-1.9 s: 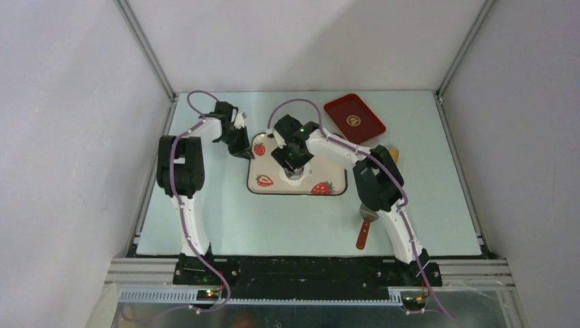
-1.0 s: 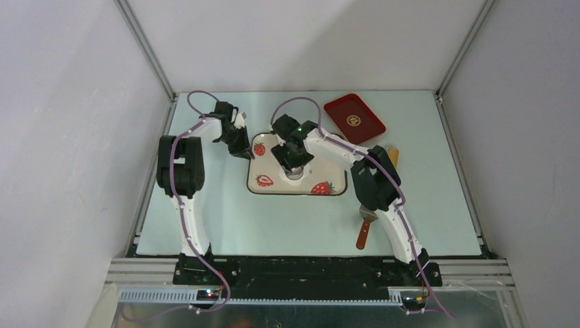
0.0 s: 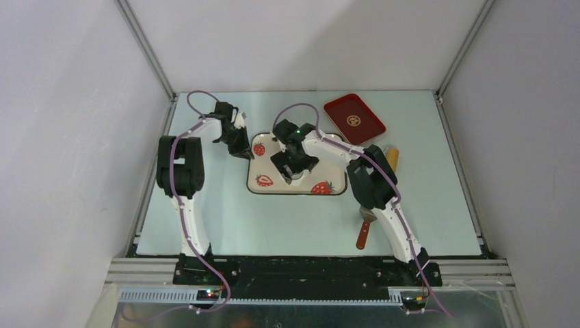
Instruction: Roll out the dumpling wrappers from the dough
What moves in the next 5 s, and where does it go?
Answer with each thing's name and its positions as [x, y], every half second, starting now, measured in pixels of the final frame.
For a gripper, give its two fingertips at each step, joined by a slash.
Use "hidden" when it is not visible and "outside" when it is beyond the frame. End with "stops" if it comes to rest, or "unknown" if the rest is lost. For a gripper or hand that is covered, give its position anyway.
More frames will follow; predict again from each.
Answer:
metal spatula with wooden handle: [371, 211] [371, 211] [371, 211] [371, 211] [371, 211] [371, 211] [377, 216] [378, 217] [373, 216] [375, 200] [377, 190]
robot's left gripper: [252, 158]/[252, 158] [252, 158]/[252, 158] [249, 159]/[255, 157] [239, 157]/[259, 152] [226, 140]/[248, 138] [221, 150]/[244, 149] [228, 151]/[250, 151] [229, 151]/[251, 151] [230, 148]/[252, 148] [232, 147]/[253, 147] [237, 145]/[259, 146]
robot's right gripper: [291, 183]/[309, 171] [292, 183]/[311, 171] [290, 164]/[309, 150] [346, 166]/[367, 153] [358, 216]/[377, 203] [359, 224]/[377, 210] [373, 228]/[390, 216] [380, 231]/[393, 222] [385, 234]/[389, 231] [384, 213]/[388, 210] [384, 196]/[387, 193]

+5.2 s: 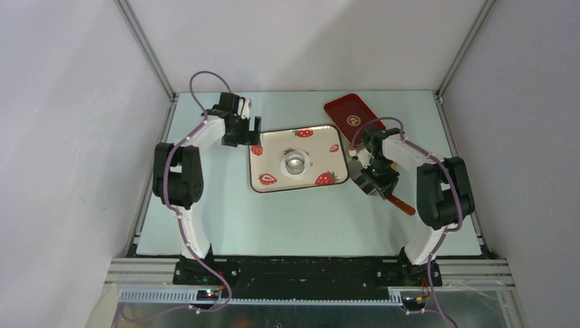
metal spatula with wooden handle: [378, 188] [380, 187] [380, 187] [380, 187] [380, 184] [398, 153] [359, 144] [341, 158] [337, 162] [333, 161] [330, 163]
robot's left gripper: [239, 145]/[260, 146] [239, 143]/[260, 144] [238, 138]/[260, 139] [237, 135]/[259, 135] [237, 136]/[259, 135] [234, 133]/[256, 133] [236, 134]/[258, 134] [245, 144]/[267, 144] [258, 148]/[270, 148] [264, 153]/[269, 153] [264, 154]/[269, 154]
robot's right gripper: [385, 197]/[389, 194] [382, 199]/[398, 188] [382, 202]/[401, 191] [387, 207]/[406, 196] [391, 206]/[395, 203] [417, 177]/[422, 173] [374, 152]/[375, 146] [362, 159]/[364, 153] [361, 168]/[363, 162] [356, 169]/[357, 163] [352, 169]/[354, 163]

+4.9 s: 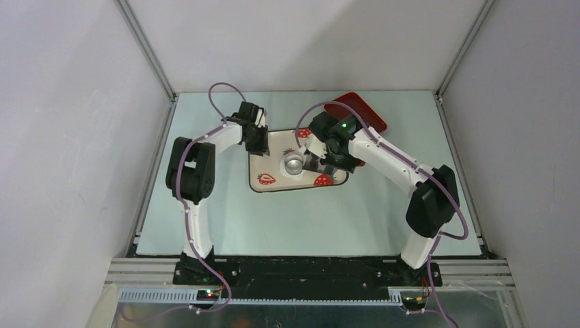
metal spatula with wooden handle: [330, 163] [330, 164] [329, 167] [329, 170] [329, 172] [331, 170] [330, 174] [325, 179] [317, 181] [310, 185] [311, 186]
robot's left gripper: [264, 154]/[269, 154] [264, 154]/[270, 154] [264, 154]/[270, 154] [264, 154]/[269, 154] [264, 154]/[269, 154] [263, 154]/[269, 154] [263, 154]/[269, 154] [263, 154]/[269, 154] [263, 154]/[269, 154] [254, 150]/[269, 149] [237, 151]/[250, 148]
robot's right gripper: [352, 170]/[354, 164] [352, 170]/[354, 164] [356, 171]/[357, 165] [355, 172]/[356, 166] [356, 179]/[357, 172] [352, 176]/[354, 171] [354, 182]/[356, 177] [348, 184]/[350, 179] [339, 186]/[341, 181] [335, 187]/[337, 182] [337, 190]/[338, 185]

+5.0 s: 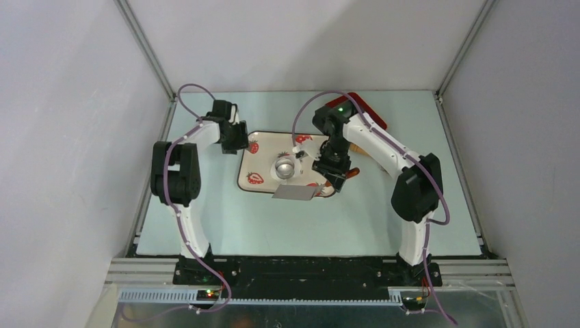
metal spatula with wooden handle: [311, 187] [314, 190] [322, 187] [314, 185] [310, 185] [321, 185] [319, 183] [309, 183] [299, 179] [284, 169] [284, 168]
robot's right gripper: [338, 190]/[339, 186] [342, 194]/[343, 190] [347, 191]/[349, 187] [340, 191]/[341, 187] [336, 188]/[338, 184] [350, 190]/[352, 185] [347, 188]/[348, 184] [337, 186]/[338, 182] [325, 184]/[326, 180] [306, 175]/[308, 170] [307, 172]/[309, 168]

